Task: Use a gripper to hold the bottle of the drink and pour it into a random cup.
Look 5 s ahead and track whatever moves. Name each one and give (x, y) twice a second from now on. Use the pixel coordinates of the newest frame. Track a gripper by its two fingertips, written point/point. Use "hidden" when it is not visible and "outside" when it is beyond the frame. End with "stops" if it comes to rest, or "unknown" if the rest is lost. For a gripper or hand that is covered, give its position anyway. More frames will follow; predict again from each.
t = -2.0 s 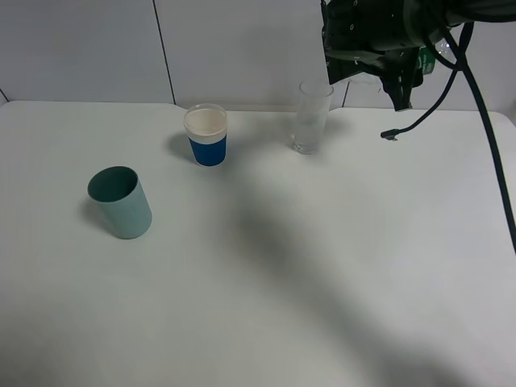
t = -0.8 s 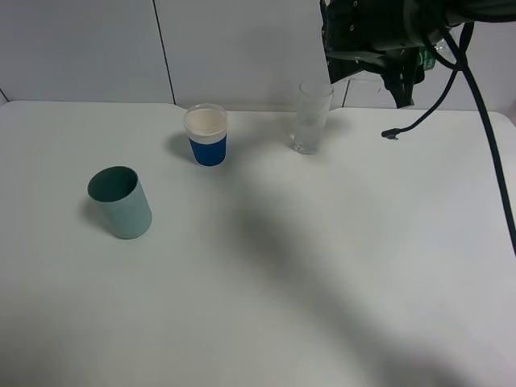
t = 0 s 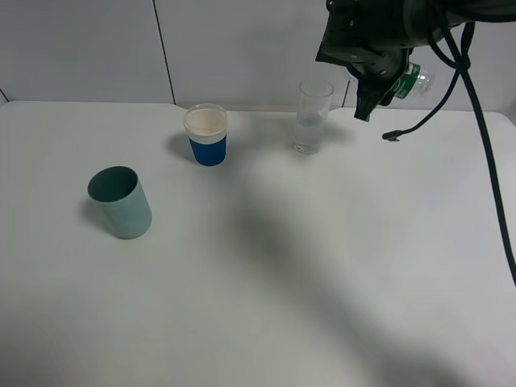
clear plastic bottle with green label: (385, 73) (375, 75) (371, 68) (335, 97) (291, 127) (296, 144) (300, 162) (303, 175) (303, 179) (303, 183) (306, 186)
black robot gripper: (385, 102)/(400, 66) (364, 104)/(389, 72) (363, 98)/(392, 70) (328, 130)/(355, 104) (279, 157)/(307, 132) (279, 173)/(307, 149) (280, 190)/(308, 165) (280, 203)/(308, 178) (280, 207)/(308, 182) (280, 211)/(308, 186) (276, 214)/(311, 180)

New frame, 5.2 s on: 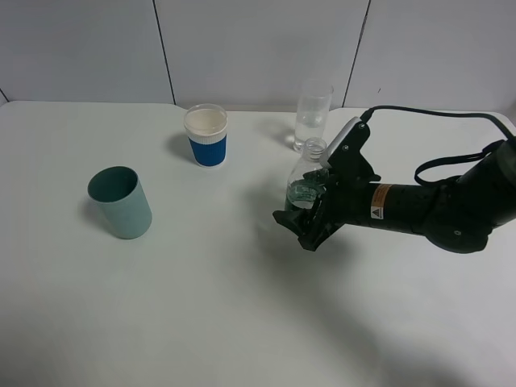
black robot gripper: (273, 214)/(313, 177) (282, 204)/(319, 169) (287, 152)/(329, 118) (306, 128)/(354, 93) (358, 93)/(420, 58) (388, 74)/(457, 39) outside outside outside outside outside

